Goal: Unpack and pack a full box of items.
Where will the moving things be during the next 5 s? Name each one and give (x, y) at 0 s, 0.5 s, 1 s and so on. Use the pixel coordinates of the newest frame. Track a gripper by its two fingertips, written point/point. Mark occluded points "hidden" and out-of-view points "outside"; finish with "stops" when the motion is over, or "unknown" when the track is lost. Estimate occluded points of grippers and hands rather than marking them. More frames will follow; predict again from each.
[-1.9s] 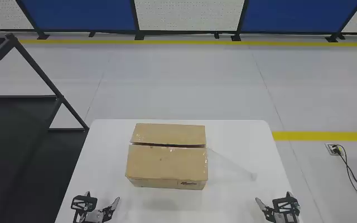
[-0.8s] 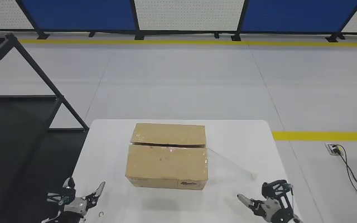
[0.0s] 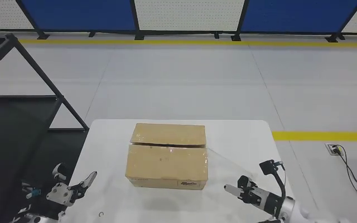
brown cardboard box: (168, 157) (168, 157) (168, 157) (168, 157) (167, 161) (166, 166) stops
robot's left gripper: (61, 164)/(97, 174) (91, 151)/(111, 155) (99, 154)/(115, 154) (109, 153)/(121, 150) (107, 154)/(120, 150) (112, 156)/(125, 152) (114, 157)/(127, 153) (113, 157)/(126, 153) (108, 154)/(120, 150) (109, 154)/(118, 150) (107, 147)/(104, 138)
robot's right gripper: (225, 188)/(240, 181) (214, 165)/(221, 154) (208, 164)/(216, 157) (205, 158)/(208, 153) (209, 170)/(204, 160) (207, 212)/(199, 189) (193, 222)/(197, 201) outside/(195, 202) (216, 164)/(207, 162) (214, 159)/(204, 162) (211, 127)/(208, 144)

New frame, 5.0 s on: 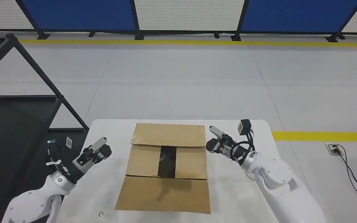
brown cardboard box: (166, 167) (166, 167) (166, 166) (166, 163) (167, 159) (167, 158) (167, 159) (167, 159) (166, 164) (166, 160) (166, 159)
robot's left gripper: (107, 147)/(104, 138) (108, 147)/(104, 138) (108, 147)/(104, 138) (108, 147)/(104, 138) (109, 148)/(106, 140) (108, 149)/(105, 141) (108, 149)/(105, 141) (108, 149)/(105, 141) (108, 149)/(105, 141) (108, 149)/(105, 141) (92, 151)/(86, 142)
robot's right gripper: (211, 127)/(208, 144) (208, 130)/(206, 148) (196, 115)/(194, 132) (191, 97)/(193, 115) (190, 95)/(192, 115) (191, 92)/(195, 112) (191, 92)/(195, 112) (190, 93)/(195, 114) (186, 100)/(195, 120) (181, 93)/(188, 113) (154, 113)/(165, 132)

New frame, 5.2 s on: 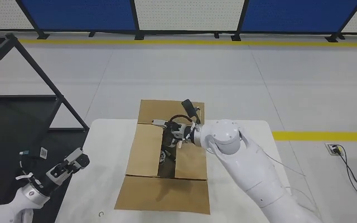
robot's left gripper: (86, 157)/(80, 149) (94, 159)/(91, 152) (110, 164)/(110, 159) (122, 169)/(123, 164) (123, 173)/(122, 172) (128, 179)/(127, 180) (95, 178)/(88, 180) (79, 170)/(61, 170) (78, 171)/(50, 170) (91, 175)/(63, 174) (102, 173)/(85, 164)
robot's right gripper: (154, 121)/(169, 140) (148, 134)/(170, 150) (143, 138)/(165, 153) (139, 134)/(158, 148) (128, 129)/(148, 142) (113, 133)/(135, 144) (99, 133)/(124, 145) (103, 133)/(126, 146) (95, 140)/(117, 153) (94, 146)/(117, 161) (95, 140)/(117, 154)

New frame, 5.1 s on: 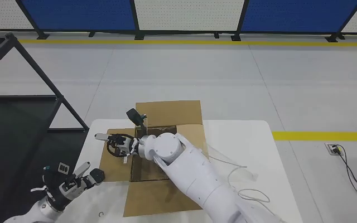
robot's left gripper: (102, 173)/(87, 163) (109, 174)/(100, 164) (117, 174)/(111, 165) (110, 169)/(101, 161) (116, 159)/(107, 159) (157, 157)/(165, 158) (161, 160)/(172, 159) (175, 158)/(191, 156) (186, 147)/(201, 146) (197, 139)/(215, 139) (203, 134)/(222, 133)
robot's right gripper: (96, 135)/(118, 148) (103, 117)/(125, 127) (133, 129)/(154, 133) (136, 129)/(156, 137) (169, 136)/(177, 138) (205, 155)/(207, 155) (208, 155)/(206, 155) (213, 169)/(209, 167) (202, 176)/(205, 174) (184, 176)/(195, 170) (187, 166)/(201, 166)

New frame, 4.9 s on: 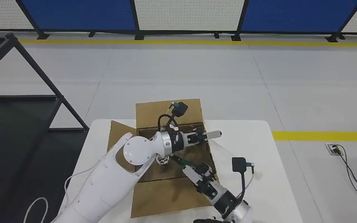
robot's left gripper: (203, 135)/(221, 133) (201, 133)/(218, 131) (182, 143)/(194, 142) (161, 154)/(167, 152) (142, 157)/(146, 152) (131, 158)/(135, 152) (123, 155)/(124, 149) (109, 153)/(95, 153) (104, 157)/(84, 161) (86, 152)/(60, 152) (72, 155)/(37, 156)
robot's right gripper: (184, 168)/(199, 167) (200, 157)/(212, 161) (210, 138)/(219, 149) (213, 135)/(222, 149) (213, 141)/(222, 155) (205, 147)/(215, 160) (201, 150)/(212, 161) (173, 144)/(191, 148) (162, 143)/(183, 147) (143, 150)/(174, 145) (158, 145)/(189, 137)

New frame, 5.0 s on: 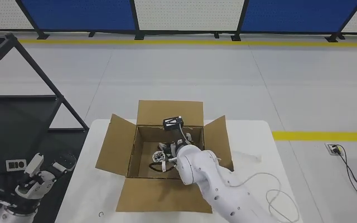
small white bottle: (181, 147) (181, 147) hidden hidden (175, 144) (175, 144) (180, 140) (238, 141) (273, 150) (275, 163) (272, 177)
robot's left gripper: (72, 155)/(37, 156) (73, 155)/(40, 156) (74, 155)/(41, 155) (76, 155)/(45, 154) (86, 152)/(58, 151) (87, 151)/(60, 150) (92, 153)/(65, 151) (99, 151)/(75, 147) (99, 151)/(75, 147) (99, 151)/(75, 147) (87, 151)/(59, 146)
robot's right gripper: (158, 145)/(189, 137) (165, 145)/(195, 140) (171, 143)/(191, 140) (174, 140)/(180, 139) (171, 139)/(178, 138) (174, 141)/(181, 139) (179, 139)/(187, 136) (245, 132)/(253, 131) (279, 153)/(286, 154) (279, 153)/(286, 154) (273, 171)/(280, 171)

